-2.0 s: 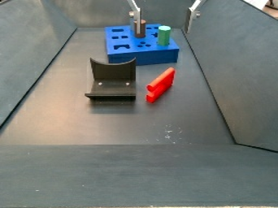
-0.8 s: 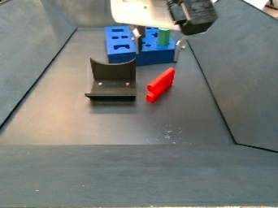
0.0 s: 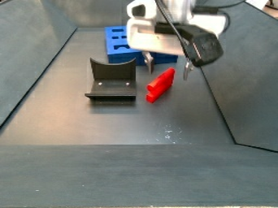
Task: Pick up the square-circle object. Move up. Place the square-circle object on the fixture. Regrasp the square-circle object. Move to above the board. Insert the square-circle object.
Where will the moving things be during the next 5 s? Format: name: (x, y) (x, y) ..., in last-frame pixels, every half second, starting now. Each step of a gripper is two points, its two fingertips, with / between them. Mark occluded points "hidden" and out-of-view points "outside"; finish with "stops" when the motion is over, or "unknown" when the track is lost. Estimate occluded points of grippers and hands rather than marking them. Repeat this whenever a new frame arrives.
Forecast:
red square-circle peg: (161, 85) (161, 85) (164, 86) (165, 85) (166, 82) (169, 66) (171, 47) (175, 25) (165, 33) (149, 38) (133, 41)
gripper: (153, 73)/(182, 78) (154, 79)/(183, 84) (161, 80)/(174, 82) (162, 78)/(175, 81) (162, 77)/(175, 80) (165, 62)/(179, 64) (166, 44)/(182, 46) (170, 23)/(186, 25) (155, 30)/(171, 30) (140, 35)/(155, 34) (126, 37)/(142, 37)

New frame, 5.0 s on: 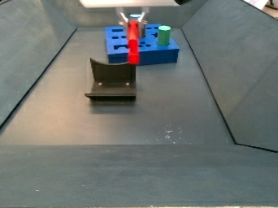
red square-circle peg: (133, 41) (117, 28) (111, 28) (112, 33) (112, 48) (112, 63) (112, 72) stops
gripper: (126, 37)/(142, 37) (109, 22)/(126, 23) (103, 19)/(120, 20) (104, 27)/(121, 27) (105, 55)/(120, 55) (104, 62)/(118, 62) (94, 60)/(126, 60) (90, 37)/(125, 37) (87, 13)/(124, 12) (91, 6)/(127, 4) (91, 9)/(127, 5)

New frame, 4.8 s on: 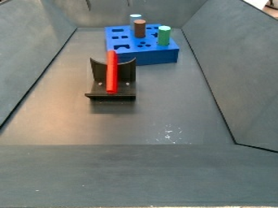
red square-circle peg: (112, 72) (112, 72) (112, 72) (112, 72) (112, 72) (112, 72) (112, 72) (112, 72) (111, 68) (104, 48) (97, 28)
gripper: (91, 8)/(127, 4) (91, 10)/(127, 5) (91, 9)/(128, 5) (91, 7)/(130, 5) (90, 6)/(129, 3) (95, 29)/(131, 26) (97, 54)/(131, 52) (99, 69)/(130, 68) (98, 70)/(129, 69) (101, 57)/(116, 57) (92, 28)/(108, 29)

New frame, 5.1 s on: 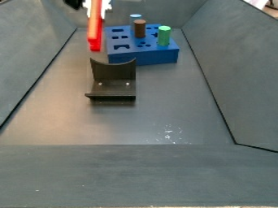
red square-circle peg: (95, 24) (90, 7) hidden hidden hidden hidden hidden (154, 0) stops
gripper: (90, 21)/(107, 22) outside outside outside outside outside outside outside outside outside outside

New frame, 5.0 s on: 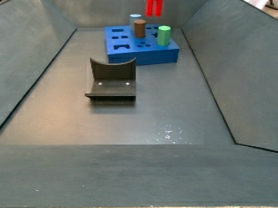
red square-circle peg: (156, 0) (156, 2) (153, 6) (154, 9) (154, 12) (155, 13) (156, 13) (156, 12) (156, 13) (154, 16) (154, 22)
gripper: outside outside (154, 0)/(157, 4) (155, 4)/(158, 7) (155, 7)/(158, 11) (156, 8)/(158, 11) (157, 8)/(159, 11) (157, 8)/(159, 11) (156, 8)/(159, 11) (154, 9)/(157, 13) (154, 17)/(156, 21)

